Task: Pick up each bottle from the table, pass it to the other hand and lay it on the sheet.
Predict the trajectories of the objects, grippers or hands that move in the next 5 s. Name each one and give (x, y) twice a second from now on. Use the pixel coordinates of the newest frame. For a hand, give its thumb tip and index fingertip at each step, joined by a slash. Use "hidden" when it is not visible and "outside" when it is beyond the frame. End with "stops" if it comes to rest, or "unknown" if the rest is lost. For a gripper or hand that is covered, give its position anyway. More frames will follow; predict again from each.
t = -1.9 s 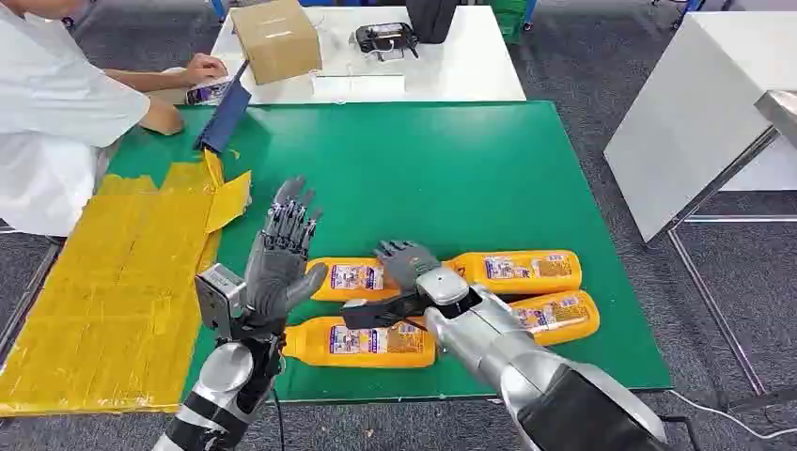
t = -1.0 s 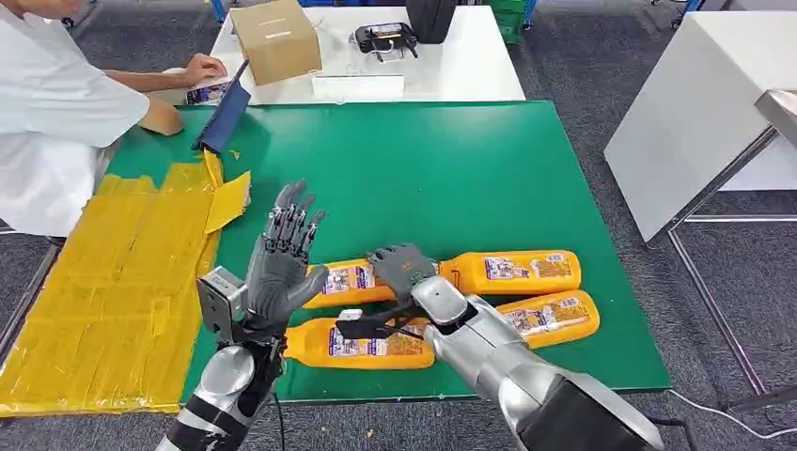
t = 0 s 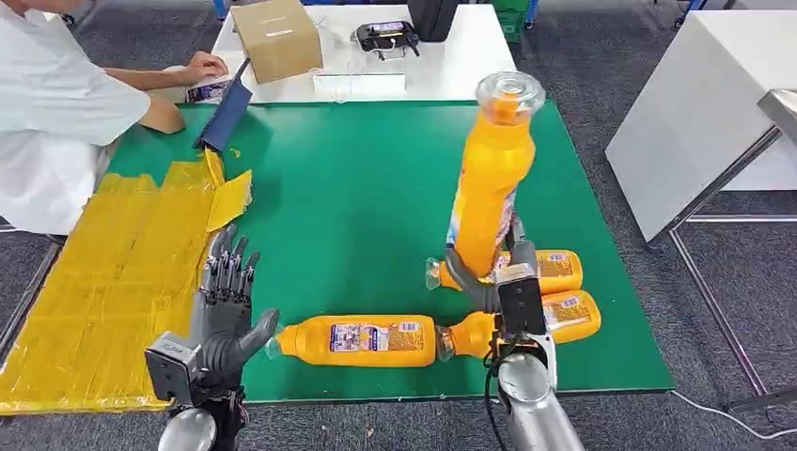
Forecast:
orange detergent bottle: (491, 182) (319, 242) (277, 283) (273, 294) (270, 295) (261, 265) (212, 247) (190, 247) (200, 251) (205, 269) (205, 267)
orange detergent bottle: (355, 341) (355, 341) (355, 341) (355, 341) (355, 341) (355, 341) (355, 341) (355, 341) (355, 341) (359, 336) (375, 316)
left robot hand: (275, 311)/(233, 225) (275, 300)/(238, 212) (281, 300)/(238, 212) (281, 300)/(240, 213) (280, 303)/(250, 227) (286, 277)/(259, 211) (255, 256)/(241, 196) (232, 259)/(235, 207) (233, 266)/(245, 219) (237, 271)/(232, 204) (233, 264)/(169, 169)
right robot hand: (448, 252)/(511, 214) (339, 313)/(365, 235) (321, 340)/(322, 267) (317, 344)/(316, 272) (314, 349)/(316, 276) (317, 353)/(320, 264) (328, 357)/(325, 264) (339, 364)/(332, 289) (346, 372)/(342, 311) (352, 368)/(352, 307) (369, 348)/(372, 292)

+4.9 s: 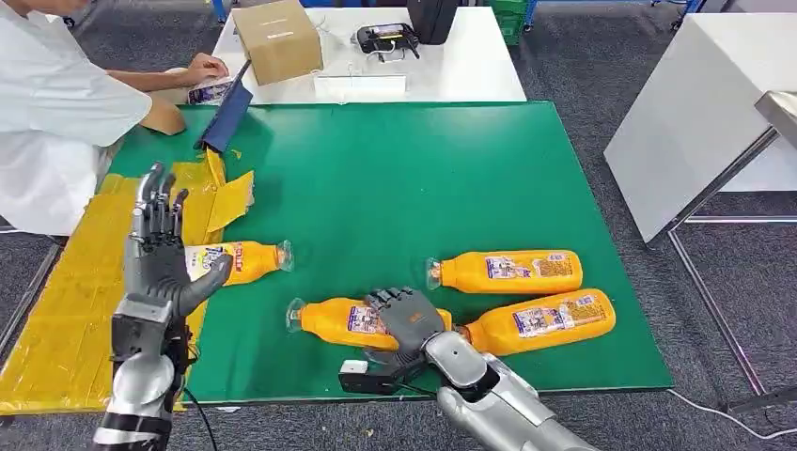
orange detergent bottle: (205, 267) (205, 267) (205, 267) (205, 267) (205, 267) (205, 267) (205, 267) (204, 266) (197, 265) (190, 264) (183, 258)
orange detergent bottle: (372, 324) (384, 286) (396, 248) (318, 287) (278, 297) (268, 291) (248, 280) (211, 258) (205, 255) (200, 251) (195, 254)
left robot hand: (227, 258)/(159, 164) (257, 290)/(206, 188) (288, 323)/(253, 211) (289, 319)/(262, 204) (293, 316)/(277, 211) (297, 313)/(287, 229) (280, 296)/(264, 235) (247, 265)/(225, 218) (241, 266)/(230, 217) (235, 266)/(235, 216) (232, 269)/(234, 212)
right robot hand: (366, 354)/(366, 298) (379, 325)/(398, 267) (392, 295)/(430, 235) (328, 331)/(344, 263) (297, 343)/(305, 269) (291, 340)/(303, 266) (294, 343)/(316, 262) (309, 347)/(347, 244) (351, 318)/(414, 222) (394, 289)/(482, 201) (415, 272)/(499, 189)
person's left hand: (215, 75)/(228, 71) (215, 74)/(227, 70) (214, 74)/(227, 69) (214, 74)/(227, 69) (214, 74)/(227, 69) (215, 74)/(227, 69) (215, 74)/(228, 69) (214, 74)/(226, 69) (207, 76)/(218, 69) (200, 77)/(210, 69) (194, 77)/(203, 67)

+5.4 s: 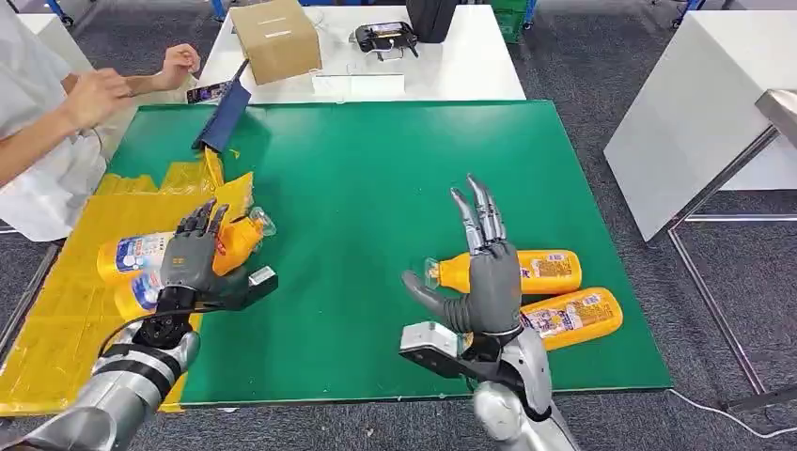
orange detergent bottle: (178, 248) (177, 250) (178, 249) (181, 245) (162, 258) (139, 196) (101, 95) (115, 83) (97, 90) stops
orange detergent bottle: (192, 264) (224, 295) (166, 298) (159, 292) (152, 309) (145, 240) (133, 126) (148, 107) (138, 113) stops
orange detergent bottle: (508, 272) (508, 272) (507, 269) (506, 270) (497, 262) (483, 243) (462, 209) (311, 267) (281, 282) (282, 278) (255, 247)
orange detergent bottle: (544, 325) (544, 325) (544, 328) (548, 339) (550, 336) stops
left robot hand: (234, 274)/(227, 206) (254, 287)/(237, 199) (245, 285)/(208, 182) (267, 310)/(220, 188) (284, 316)/(244, 189) (301, 321)/(264, 199) (325, 326)/(290, 216) (311, 313)/(269, 207) (326, 314)/(290, 194) (326, 309)/(296, 221) (291, 276)/(273, 208)
right robot hand: (406, 274)/(453, 191) (448, 292)/(458, 213) (496, 295)/(503, 230) (508, 294)/(518, 235) (508, 288)/(512, 240) (487, 276)/(505, 224) (453, 254)/(501, 197) (325, 319)/(350, 248) (316, 334)/(313, 254) (309, 336)/(313, 248) (335, 332)/(358, 233)
person's right hand: (115, 74)/(130, 82) (118, 237)/(131, 254) (158, 237)/(144, 274) (152, 225)/(149, 263) (122, 238)/(116, 278) (113, 195)/(124, 234) (102, 127)/(138, 163) (132, 128)/(164, 142) (124, 135)/(157, 150) (128, 130)/(162, 144) (128, 129)/(162, 146)

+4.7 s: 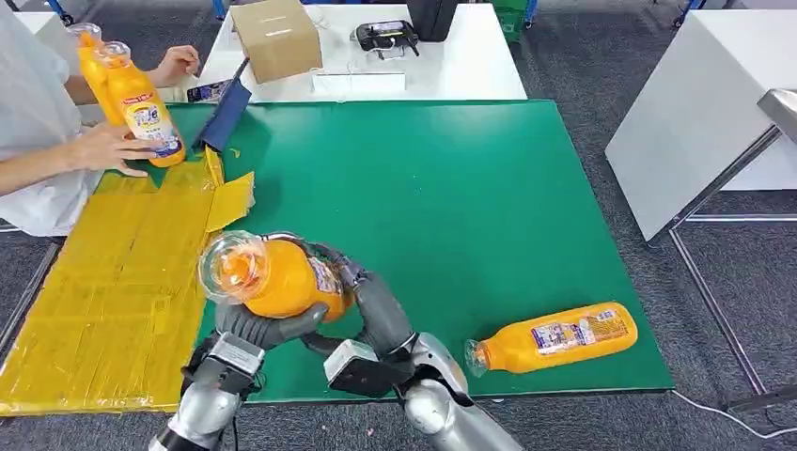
orange detergent bottle: (281, 277) (237, 227) (174, 260) (155, 272) (158, 272) (157, 274) (157, 275) (158, 275) (160, 276) (141, 237) (117, 187)
orange detergent bottle: (555, 338) (555, 338) (555, 338) (553, 338) (551, 337) (551, 337) (550, 336) (546, 338) (543, 332) (517, 302) (484, 268)
left robot hand: (325, 308)/(295, 235) (269, 254)/(259, 189) (210, 274)/(201, 223) (187, 282)/(174, 228) (193, 281)/(175, 213) (202, 279)/(181, 198) (212, 278)/(187, 182) (240, 285)/(197, 183) (251, 289)/(203, 186) (277, 300)/(234, 198) (308, 314)/(271, 213)
right robot hand: (304, 338)/(313, 245) (356, 328)/(389, 224) (436, 322)/(436, 238) (497, 316)/(481, 243) (531, 333)/(515, 260) (556, 364)/(544, 288) (580, 395)/(572, 316) (557, 387)/(547, 312) (548, 365)/(545, 297) (512, 335)/(526, 280) (466, 304)/(500, 264)
person's right hand: (130, 128)/(163, 143) (127, 130)/(161, 147) (127, 130)/(162, 147) (126, 131)/(161, 149) (124, 146)/(153, 163) (122, 170)/(139, 184) (121, 193)/(126, 205) (125, 197)/(128, 208) (127, 198)/(131, 209) (112, 185)/(128, 196) (93, 168)/(124, 180)

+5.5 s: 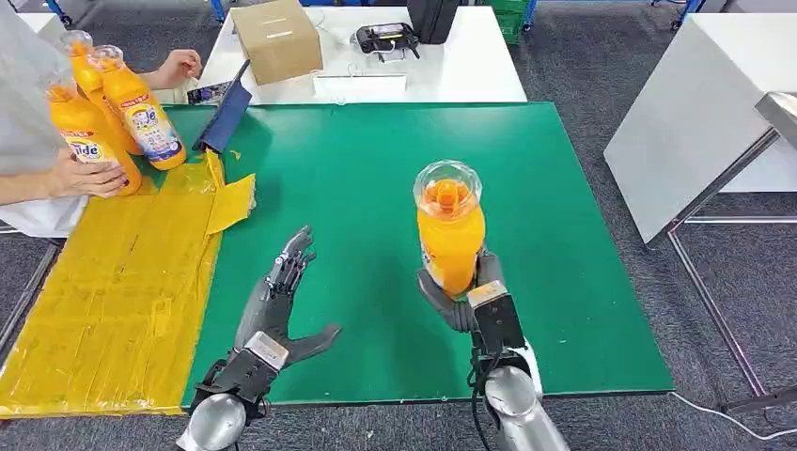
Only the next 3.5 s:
orange detergent bottle: (451, 233) (358, 269) (300, 292) (273, 279) (215, 240) (151, 224) (139, 261) (153, 273)
left robot hand: (340, 328)/(309, 227) (341, 322)/(308, 217) (340, 321)/(315, 218) (315, 309)/(302, 221) (256, 270)/(244, 200) (192, 249)/(187, 189) (180, 271)/(169, 223) (202, 274)/(183, 207)
right robot hand: (421, 273)/(474, 247) (365, 306)/(380, 254) (327, 331)/(319, 259) (351, 332)/(350, 250) (425, 316)/(443, 232) (500, 322)/(532, 212) (483, 287)/(539, 190) (460, 279)/(534, 192)
person's right hand: (75, 151)/(121, 164) (83, 162)/(118, 171) (89, 182)/(110, 190) (91, 202)/(98, 211) (89, 203)/(95, 213) stops

